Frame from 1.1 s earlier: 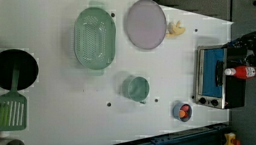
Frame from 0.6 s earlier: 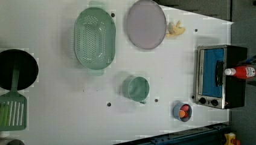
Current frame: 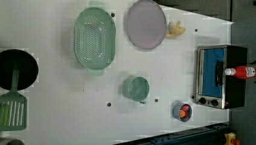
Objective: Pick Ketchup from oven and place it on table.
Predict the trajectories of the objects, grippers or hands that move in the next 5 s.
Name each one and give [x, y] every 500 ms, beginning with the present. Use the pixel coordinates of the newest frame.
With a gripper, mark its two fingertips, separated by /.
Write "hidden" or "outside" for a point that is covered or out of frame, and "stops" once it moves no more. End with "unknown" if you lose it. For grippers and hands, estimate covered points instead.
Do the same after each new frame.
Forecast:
red ketchup bottle: [242, 72] [242, 72] [242, 72] [243, 72] [248, 72] [255, 66] [248, 48] [219, 59] [189, 71] [168, 74] [158, 71]
black robot gripper: outside outside outside [247, 65]/[245, 82] [246, 67]/[244, 80] outside [246, 36]/[253, 51] [216, 49]/[224, 62] [185, 62]/[194, 73] [171, 64]/[180, 75] [176, 56]/[186, 70]

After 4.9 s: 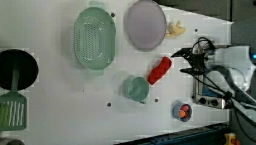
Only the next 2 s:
black robot gripper: [170, 57]/[179, 70] [191, 53]/[200, 68] [206, 47]/[216, 63] [222, 41]/[231, 59] [230, 38]/[240, 57]

